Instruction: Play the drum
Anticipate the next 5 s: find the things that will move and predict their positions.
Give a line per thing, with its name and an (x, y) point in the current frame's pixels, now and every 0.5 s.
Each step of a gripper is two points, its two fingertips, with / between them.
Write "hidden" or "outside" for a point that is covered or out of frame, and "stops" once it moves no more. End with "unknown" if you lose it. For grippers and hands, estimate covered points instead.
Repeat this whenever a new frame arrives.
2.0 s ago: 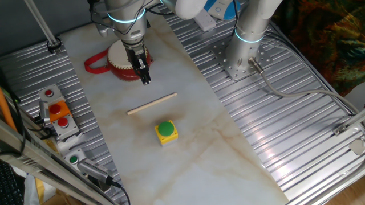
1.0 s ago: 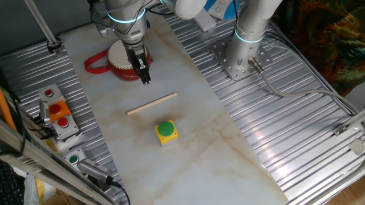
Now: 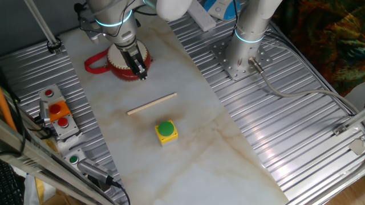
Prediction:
robot gripper: (144, 79)/(138, 65) (144, 74)/(143, 71) (144, 75)/(142, 72) (144, 77)/(142, 74) (145, 83)/(143, 80) (151, 99)/(149, 96) (151, 104)/(149, 101) (151, 105)/(148, 100) (151, 108)/(145, 95) stops

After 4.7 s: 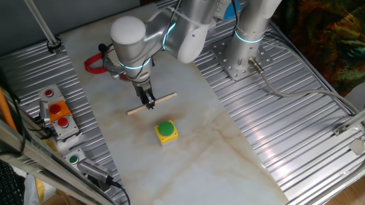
robot gripper: (151, 108)/(145, 95) (151, 108)/(145, 95) (151, 108)/(145, 95) (151, 108)/(145, 95) (152, 107)/(147, 97) (152, 106)/(149, 99) (153, 105)/(151, 102) (153, 105)/(151, 102) (152, 108)/(148, 97) stops

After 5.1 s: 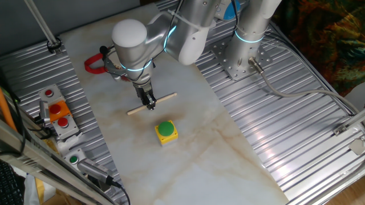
wooden drumstick: (152, 104) (152, 104) (152, 104) (152, 104) (152, 104) (152, 104) (152, 104) (150, 102) (147, 98) (145, 93) (141, 90)
robot gripper: (152, 109)/(147, 96) (152, 109)/(147, 96) (153, 110)/(147, 96) (154, 111)/(148, 97) (153, 110)/(147, 97) (153, 108)/(149, 100) (153, 106)/(151, 102) (151, 104)/(149, 100) (149, 100)/(146, 96) (147, 95)/(143, 92) (143, 91)/(139, 89)

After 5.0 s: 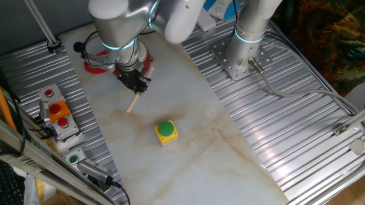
wooden drumstick: (141, 90) (128, 79) (124, 72) (120, 67) (120, 67) (120, 67) (122, 72) (121, 73) (118, 70) (116, 67) (120, 72)
robot gripper: (143, 91)/(139, 89) (131, 79)/(126, 79) (126, 73)/(122, 73) (123, 67)/(118, 68) (123, 67)/(118, 68) (123, 67)/(118, 68) (124, 73)/(120, 73) (123, 73)/(119, 74) (121, 70)/(116, 71) (118, 67)/(113, 68) (122, 72)/(118, 73)

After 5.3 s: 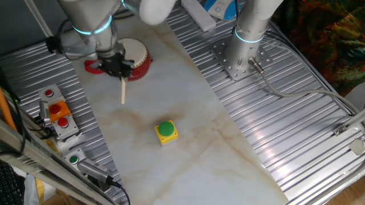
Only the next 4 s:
wooden drumstick: (124, 76) (132, 82) (137, 90) (142, 96) (145, 101) stops
robot gripper: (126, 76)/(121, 76) (133, 85)/(129, 83) (138, 94)/(134, 91) (140, 99)/(137, 95) (140, 101)/(135, 94) (141, 104)/(133, 91) (141, 101)/(134, 88) (136, 93)/(129, 80) (136, 92)/(129, 78)

